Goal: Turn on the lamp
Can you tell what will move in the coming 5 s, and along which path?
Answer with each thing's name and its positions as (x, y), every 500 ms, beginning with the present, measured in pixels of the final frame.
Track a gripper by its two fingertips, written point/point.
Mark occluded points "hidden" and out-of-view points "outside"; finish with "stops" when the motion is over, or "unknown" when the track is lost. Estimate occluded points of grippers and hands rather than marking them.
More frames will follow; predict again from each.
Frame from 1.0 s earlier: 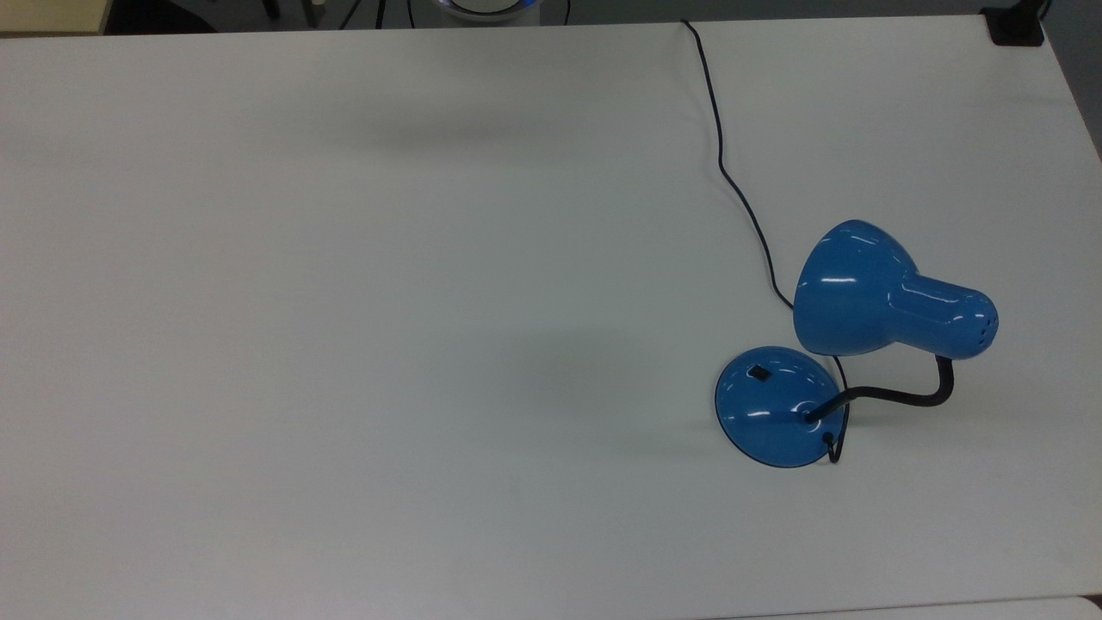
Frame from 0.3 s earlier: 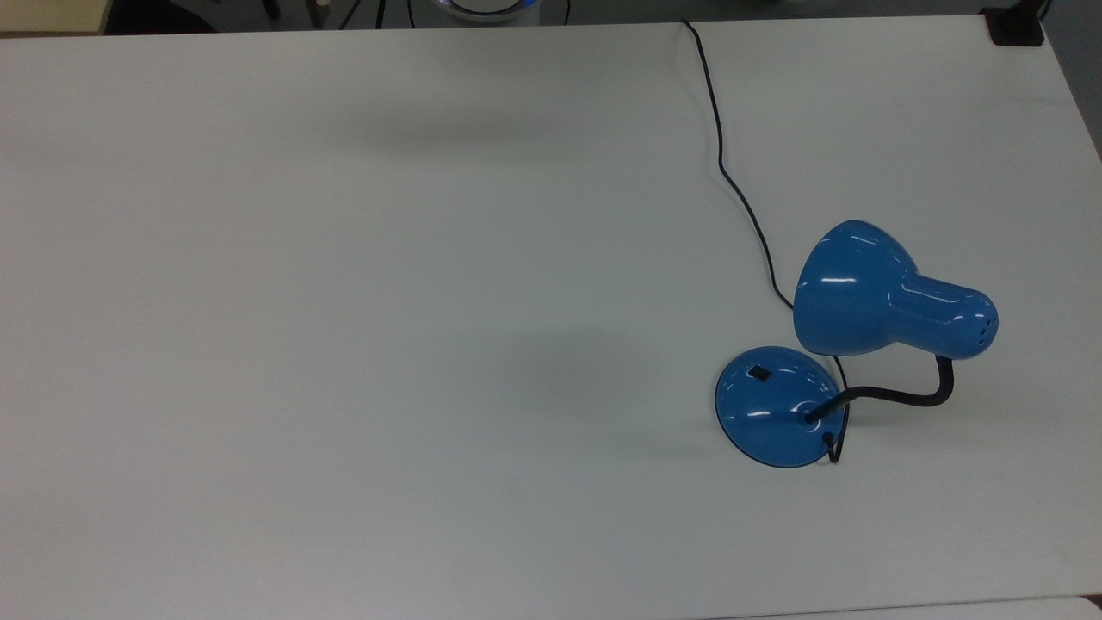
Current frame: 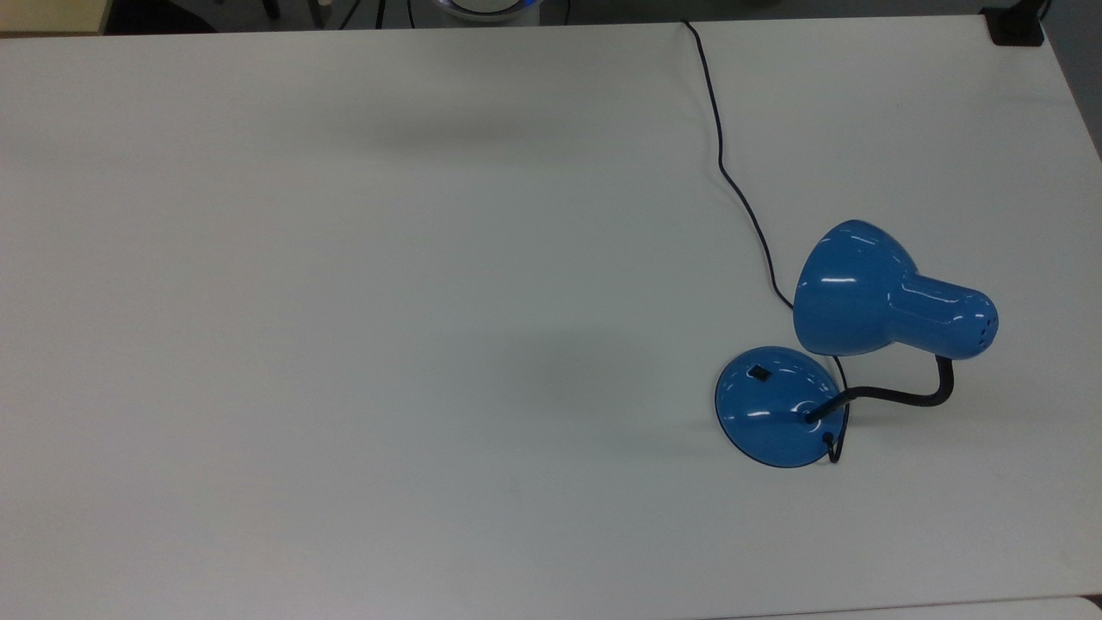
gripper: outside/(323, 19) outside/(325, 19) (251, 4)/(342, 26) (285, 29)/(378, 37) (392, 81)/(444, 73) (540, 131)/(541, 131) (614, 232)/(616, 231) (684, 307)/(686, 305) (715, 336)/(717, 334) (732, 352)/(735, 350) (739, 372)/(742, 370)

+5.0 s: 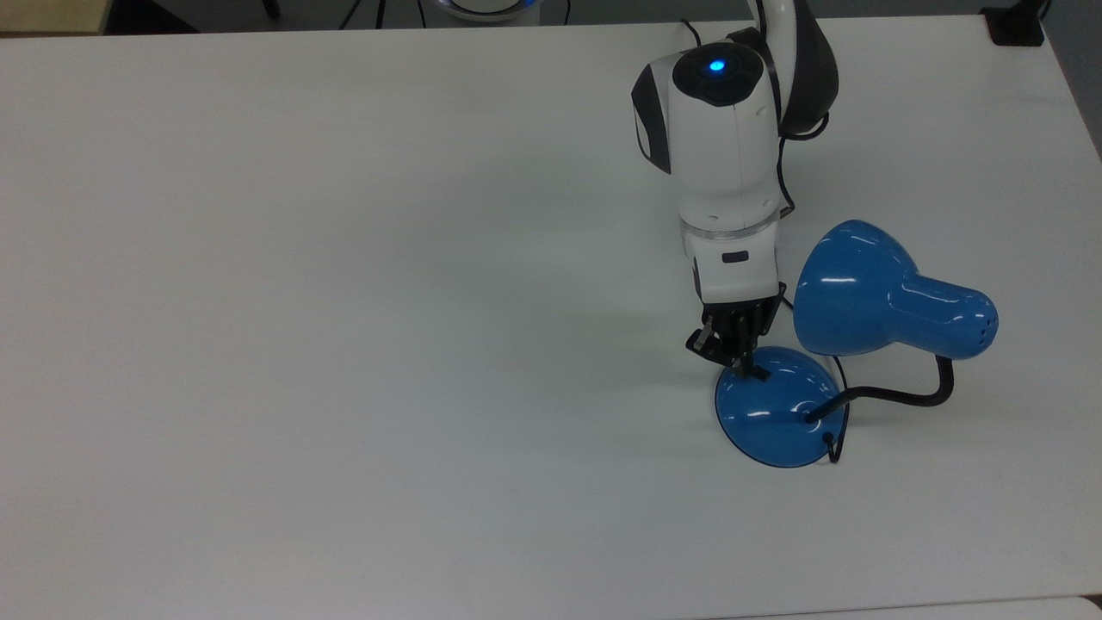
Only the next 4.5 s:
gripper: (740, 372)/(743, 370) (758, 366)/(760, 364) (762, 374)/(765, 372) (765, 379)/(768, 377) (769, 380)/(771, 378) (781, 383)/(783, 382) (746, 349)/(748, 347) (619, 222)/(633, 215) (456, 74)/(508, 64) (352, 10)/(444, 22)

